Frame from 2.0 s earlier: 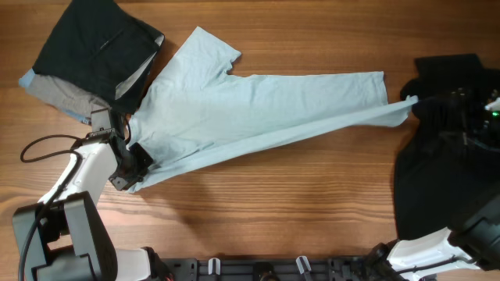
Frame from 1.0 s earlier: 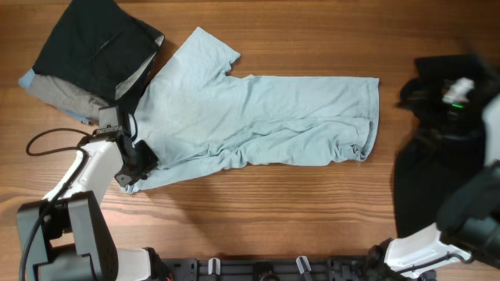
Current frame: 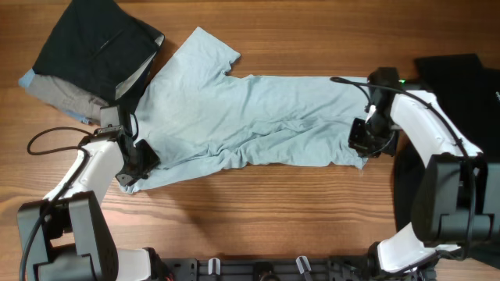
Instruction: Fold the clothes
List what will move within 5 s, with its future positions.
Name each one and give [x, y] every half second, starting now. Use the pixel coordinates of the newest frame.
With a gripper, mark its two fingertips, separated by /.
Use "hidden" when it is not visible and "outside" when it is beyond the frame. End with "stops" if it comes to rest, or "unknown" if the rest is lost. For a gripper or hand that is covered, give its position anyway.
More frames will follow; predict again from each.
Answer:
light blue t-shirt: [238, 118] [248, 119] [254, 124] [254, 124] [254, 124] [254, 124] [255, 125] [259, 127] [259, 127] stops
robot's left gripper: [139, 175]/[153, 165] [139, 175]/[152, 165] [143, 185]/[159, 175] [144, 92]/[172, 82] [178, 61]/[205, 56] [179, 66]/[203, 61] [201, 76]/[201, 76] [191, 81]/[191, 81] [177, 62]/[200, 61] [184, 68]/[207, 67] [195, 72]/[195, 72]
robot's right gripper: [360, 155]/[361, 155] [412, 148]/[412, 148] [409, 138]/[423, 149] [404, 73]/[418, 82] [375, 67]/[392, 75] [376, 62]/[396, 72] [367, 67]/[386, 77] [370, 63]/[391, 75] [367, 75]/[367, 76] [371, 81]/[372, 81] [382, 68]/[382, 68]

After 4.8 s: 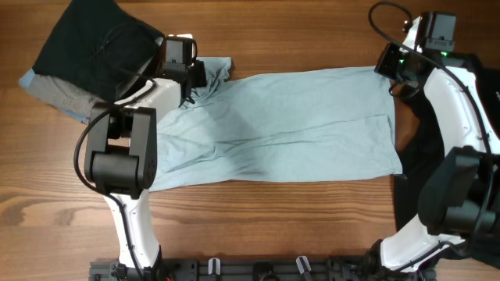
light blue t-shirt: [262, 126] [263, 130] [261, 144] [262, 151] [262, 152] [263, 152] [262, 151] [252, 152] [242, 152] [259, 148] [252, 149]
robot's left gripper: [190, 70]/[198, 70] [190, 75]/[190, 75] [171, 99]/[171, 99] [151, 137]/[151, 137] [143, 138]/[161, 137] [182, 152]/[185, 152] [165, 167]/[165, 167] [146, 168]/[146, 168] [147, 175]/[153, 169] [129, 162]/[145, 150] [127, 163]/[145, 149]
robot's right gripper: [382, 65]/[382, 65] [385, 79]/[385, 79] [397, 107]/[397, 107] [401, 122]/[402, 122] [388, 124]/[421, 137] [374, 119]/[407, 131] [371, 121]/[404, 136] [344, 147]/[374, 160] [347, 160]/[348, 160] [403, 116]/[403, 116] [307, 123]/[307, 123]

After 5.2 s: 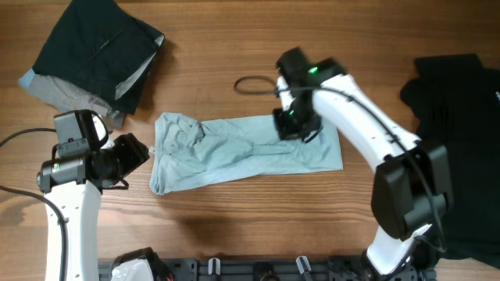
light blue t-shirt: [242, 150] [238, 150] [238, 150] [238, 150] [238, 150] [241, 150] [237, 152] [220, 155] [218, 147] [223, 146] [223, 146]
robot's left gripper: [127, 163]/[146, 149] [124, 164]/[147, 147] [133, 167]/[159, 147] [145, 170]/[165, 154] [141, 164]/[168, 144] [162, 153]/[188, 141] [198, 158]/[198, 158] [157, 135]/[157, 135] [207, 125]/[209, 125] [209, 141]/[246, 146] [169, 109]/[182, 107]
robot's right gripper: [285, 138]/[286, 138] [246, 153]/[266, 147] [276, 124]/[290, 123] [264, 133]/[264, 133] [249, 119]/[250, 119] [285, 123]/[285, 123] [290, 127]/[290, 127] [297, 129]/[298, 129] [298, 131]/[299, 131] [299, 133]/[300, 133] [264, 127]/[275, 124]

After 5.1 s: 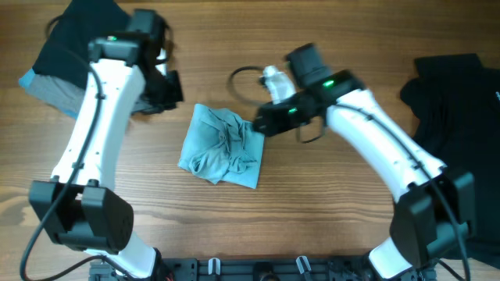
light blue t-shirt: [223, 146] [223, 146] [223, 146] [223, 146] [224, 145] [224, 144] [224, 144] [229, 145] [234, 147] stops
robot's left gripper: [166, 108]/[172, 107] [130, 117]/[130, 117] [130, 115]/[132, 114] [129, 115]/[133, 113] [129, 114]/[134, 112] [128, 114]/[135, 111] [128, 115]/[135, 111] [127, 115]/[135, 111] [135, 114]/[147, 109] [175, 136]/[178, 133] [211, 171]/[211, 171]
robot's right gripper: [250, 128]/[264, 123] [223, 149]/[231, 147] [222, 134]/[240, 128] [229, 140]/[229, 140] [276, 128]/[300, 127] [238, 144]/[263, 137] [232, 167]/[233, 167] [271, 158]/[299, 157] [254, 128]/[267, 127] [257, 152]/[257, 152] [265, 151]/[265, 151]

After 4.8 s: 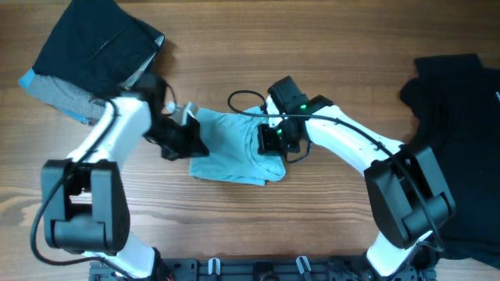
light blue t-shirt: [234, 147] [236, 137] [231, 130] [231, 130] [231, 130] [236, 127] [239, 125] [241, 125] [243, 126] [193, 80] [142, 49]
robot's left gripper: [210, 154]/[210, 154] [203, 149]/[203, 149] [181, 120]/[206, 103] [187, 154]/[213, 131] [203, 150]/[224, 130] [219, 129]/[235, 115] [221, 126]/[240, 115] [232, 123]/[239, 120] [237, 123]/[238, 123] [190, 94]/[190, 93] [92, 21]/[92, 20]
robot's right gripper: [260, 152]/[260, 152] [263, 141]/[263, 141] [252, 124]/[252, 124] [245, 136]/[245, 136] [245, 136]/[245, 136] [245, 137]/[245, 137] [247, 140]/[247, 141] [248, 142]/[248, 142] [250, 148]/[250, 148] [281, 123]/[281, 123] [284, 129]/[284, 129]

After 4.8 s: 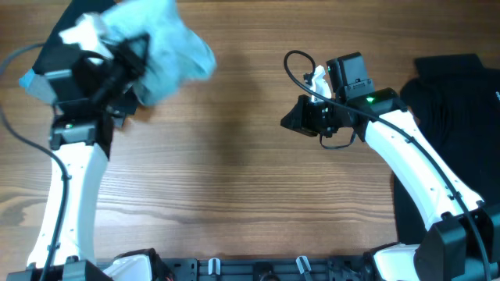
light blue t-shirt: [155, 47] [128, 52] [101, 58] [78, 62] stops
robot's left gripper: [144, 36]/[145, 36] [67, 62]/[73, 42] outside [71, 86]/[89, 69] [116, 122]/[165, 117] [104, 155]/[155, 143] stops
robot's right gripper: [282, 123]/[282, 123] [285, 132]/[285, 132] [286, 134]/[286, 134] [306, 111]/[306, 111] [338, 129]/[359, 121] [350, 165]/[396, 145] [352, 157]/[397, 146] [359, 125]/[409, 115] [343, 153]/[386, 144] [339, 149]/[375, 145] [339, 149]/[375, 145]

